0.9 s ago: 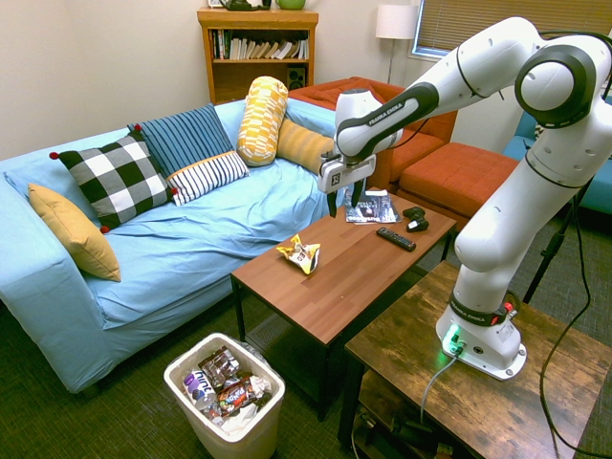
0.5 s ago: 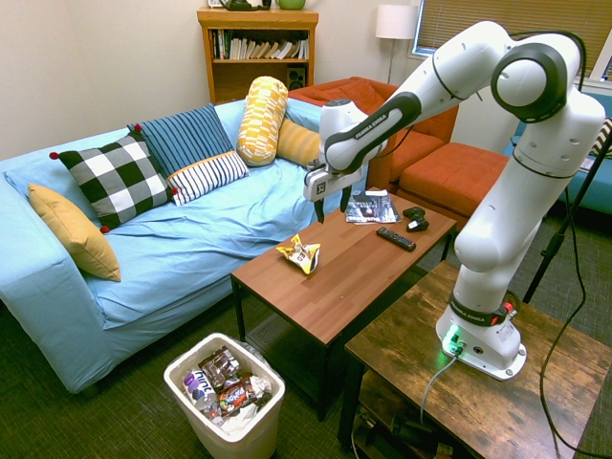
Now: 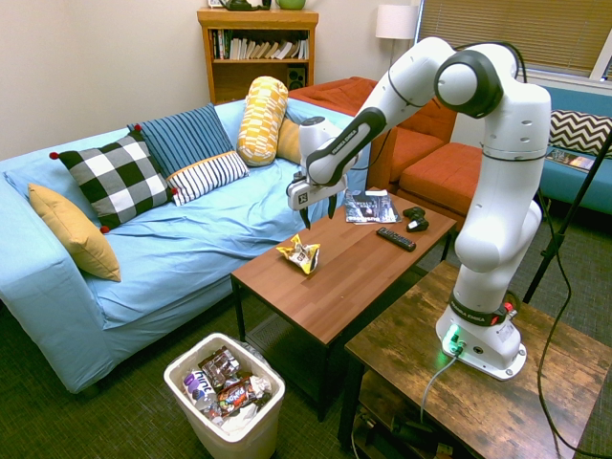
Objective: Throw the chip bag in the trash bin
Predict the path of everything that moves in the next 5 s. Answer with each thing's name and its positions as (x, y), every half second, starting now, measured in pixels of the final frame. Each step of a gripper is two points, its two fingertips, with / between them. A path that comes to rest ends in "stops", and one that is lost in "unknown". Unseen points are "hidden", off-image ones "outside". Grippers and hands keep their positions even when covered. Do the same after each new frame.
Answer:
yellow chip bag: (299, 254) (299, 254) (300, 255) (301, 255) (302, 255) (306, 256) (300, 245) (281, 268) (256, 318) (239, 343) (247, 379)
robot gripper: (309, 229)/(331, 219) (295, 246)/(317, 236) (295, 253)/(315, 245) (296, 261)/(313, 254) (297, 268)/(312, 263) (304, 268)/(310, 264) (299, 257)/(303, 254) (280, 279)/(284, 276) (253, 328)/(257, 324) (237, 353)/(241, 349) (227, 365)/(243, 348)

